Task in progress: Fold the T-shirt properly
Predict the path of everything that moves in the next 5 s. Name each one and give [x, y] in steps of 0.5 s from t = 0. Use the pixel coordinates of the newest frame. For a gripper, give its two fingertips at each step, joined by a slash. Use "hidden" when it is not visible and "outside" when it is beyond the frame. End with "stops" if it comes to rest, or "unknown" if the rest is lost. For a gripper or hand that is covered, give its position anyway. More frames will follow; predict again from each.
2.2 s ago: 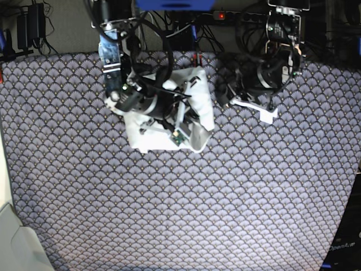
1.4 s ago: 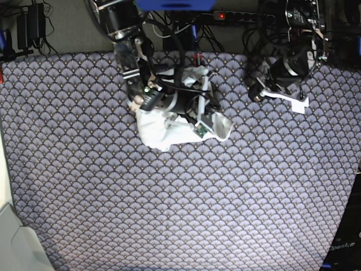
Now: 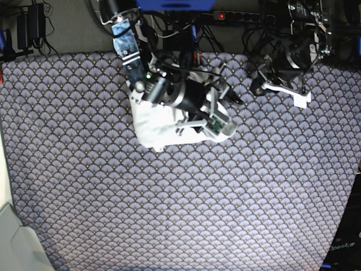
white T-shirt: [179, 111] [179, 110] [179, 110] [179, 109] [177, 108] [174, 109] [171, 110] [170, 109] [169, 109] stops
robot's left gripper: [253, 94]/[252, 94] [253, 94]/[252, 94] [252, 96]/[251, 96] [252, 100]/[251, 100] [252, 103]/[251, 103] [238, 104]/[238, 104] [234, 108]/[233, 108] [233, 104]/[223, 110] [207, 110]/[195, 116] [203, 106]/[192, 113] [199, 106]/[190, 113]
robot's right gripper: [239, 101]/[228, 117] [211, 127]/[201, 138] [172, 125]/[171, 125] [203, 102]/[202, 102] [213, 96]/[213, 97] [182, 127]/[181, 128] [155, 132]/[154, 133] [156, 118]/[155, 118] stops

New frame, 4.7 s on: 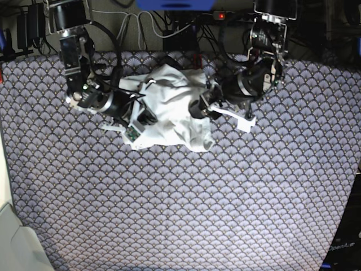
white T-shirt: [168, 109] [166, 110] [157, 114] [150, 118] [148, 117] [150, 117] [151, 116] [151, 117] [148, 118] [143, 123] [137, 129]
robot's left gripper: [200, 107]/[190, 114] [196, 107]/[192, 110] [194, 122]/[191, 124] [173, 140]/[170, 141] [160, 145]/[157, 146] [198, 133]/[179, 139] [187, 130]/[163, 137] [183, 129]/[159, 137] [173, 134]/[169, 135] [151, 140]/[146, 138] [155, 157]/[150, 154]
robot's right gripper: [154, 118]/[154, 118] [153, 118]/[153, 119] [152, 117]/[151, 118] [139, 111]/[138, 111] [138, 108]/[137, 109] [139, 107]/[138, 108] [139, 107]/[138, 108] [138, 109]/[138, 109] [138, 109]/[138, 109] [133, 114]/[133, 115] [120, 115]/[119, 115]

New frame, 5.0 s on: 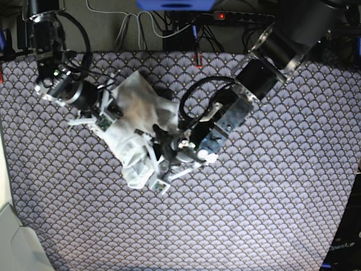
white T-shirt: [137, 129] [134, 133] [129, 132] [125, 125] stops
robot's left gripper: [155, 157]/[150, 154] [146, 159]/[143, 155] [132, 159]/[131, 154] [123, 148]/[124, 143] [128, 150]/[129, 141] [135, 203]/[120, 170] [217, 187]/[191, 164] [219, 159]/[218, 159] [231, 132]/[230, 132] [229, 100]/[228, 100] [224, 75]/[223, 75]
robot's right gripper: [120, 115]/[119, 115] [79, 125]/[79, 126] [73, 127]/[73, 127] [76, 126]/[75, 127] [77, 126]/[76, 127] [77, 126]/[76, 127] [89, 129]/[88, 130] [100, 142]/[99, 143] [111, 115]/[110, 116] [98, 114]/[97, 115] [67, 93]/[66, 94]

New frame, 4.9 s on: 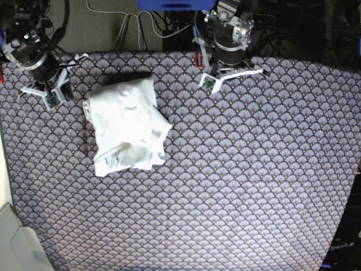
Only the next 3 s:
robot's left gripper: [228, 79]/[227, 78] [219, 52]/[218, 52] [250, 18]/[249, 18] [257, 7]/[256, 7] outside [255, 12]/[254, 12] [254, 21]/[254, 21]
robot's right gripper: [73, 97]/[72, 97] [50, 63]/[49, 64] [27, 33]/[27, 33] [51, 14]/[50, 14] [80, 11]/[80, 11] [93, 15]/[92, 15] [94, 11]/[93, 11]

